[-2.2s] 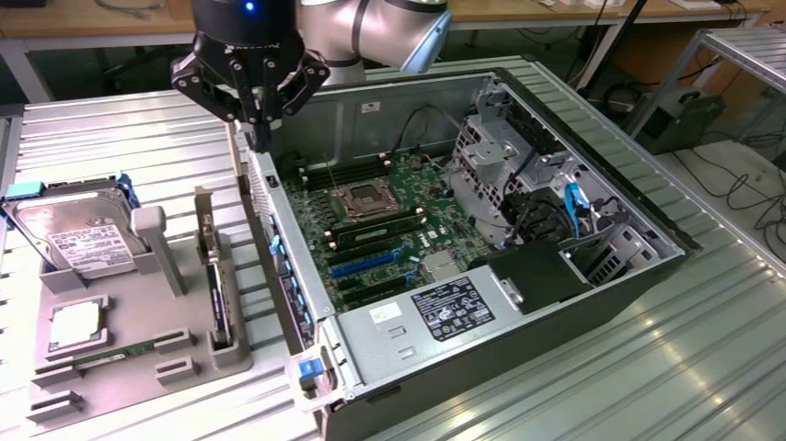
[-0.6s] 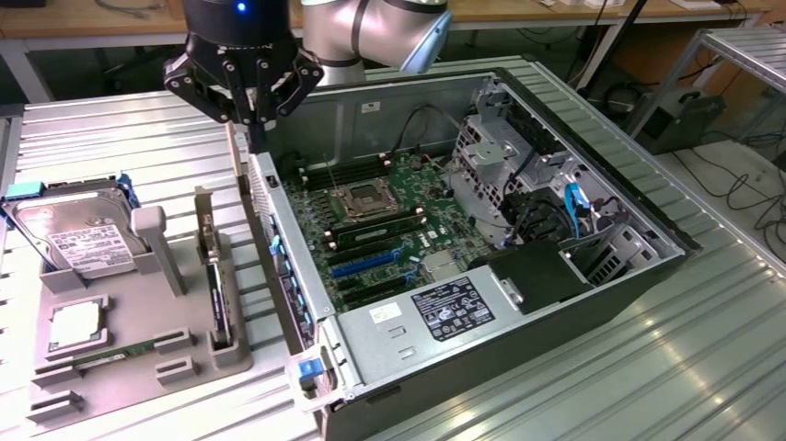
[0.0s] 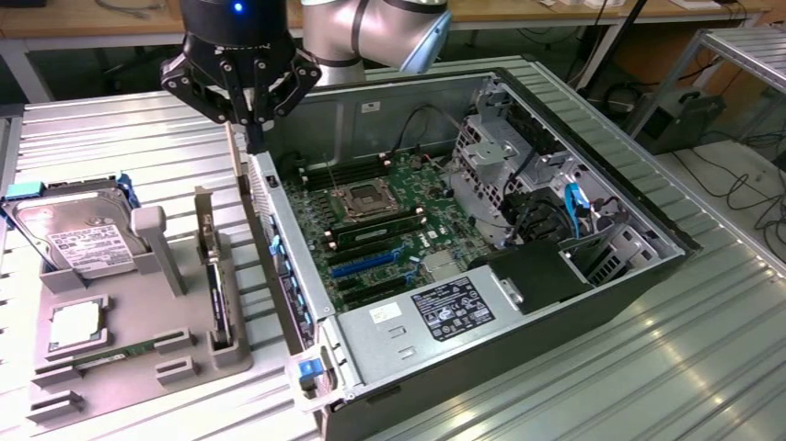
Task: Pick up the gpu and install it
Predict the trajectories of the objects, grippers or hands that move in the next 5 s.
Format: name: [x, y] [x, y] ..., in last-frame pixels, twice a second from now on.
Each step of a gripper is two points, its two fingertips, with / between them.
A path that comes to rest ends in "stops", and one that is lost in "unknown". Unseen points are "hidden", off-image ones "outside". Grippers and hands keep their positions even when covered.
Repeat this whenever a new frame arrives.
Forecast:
gripper: [257, 147]/[257, 147] [256, 147]/[255, 147] [254, 148]/[253, 148] [252, 148]/[251, 148] [250, 148]/[249, 148] [247, 149]/[246, 149] [243, 150]/[242, 150] stops

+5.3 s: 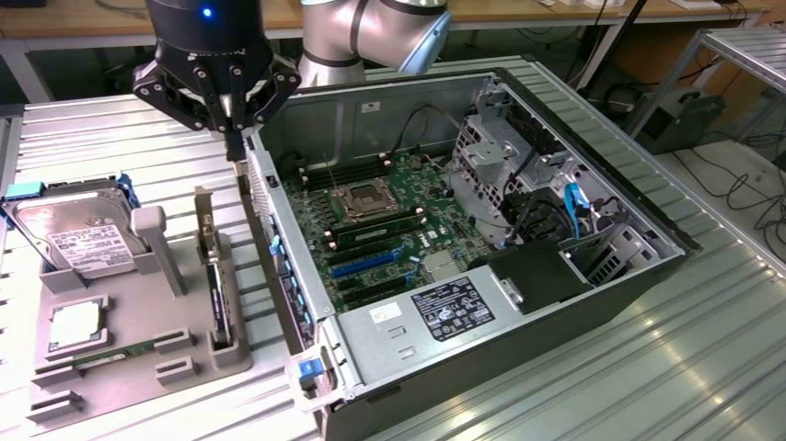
gripper: [238, 154]/[237, 154] [237, 155]/[236, 155] [235, 155]/[235, 155] [234, 156]/[234, 156] [233, 157]/[232, 157] [232, 157]/[231, 157] [230, 158]/[229, 158] [223, 162]/[222, 162] [214, 165]/[213, 166] [209, 167]/[209, 167] [203, 170]/[203, 170]

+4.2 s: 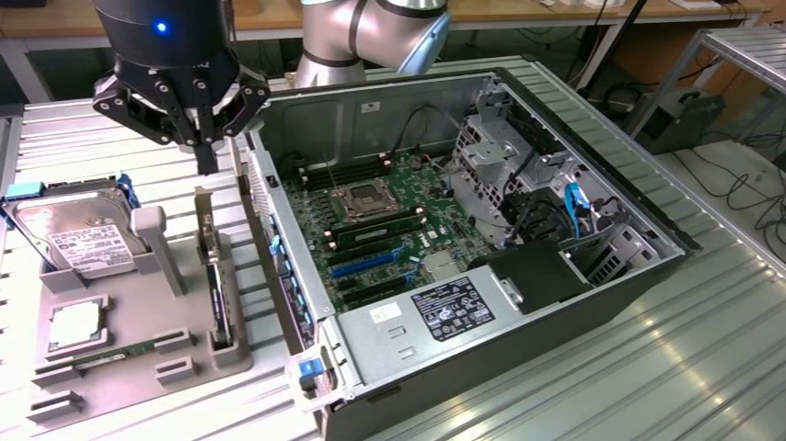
gripper: [211, 166]/[210, 167] [208, 167]/[208, 168] [203, 170]/[202, 170] [202, 170]/[201, 170] [201, 170]/[200, 171] [200, 171]/[199, 171] [200, 172]/[199, 172] [200, 174]/[200, 174] stops

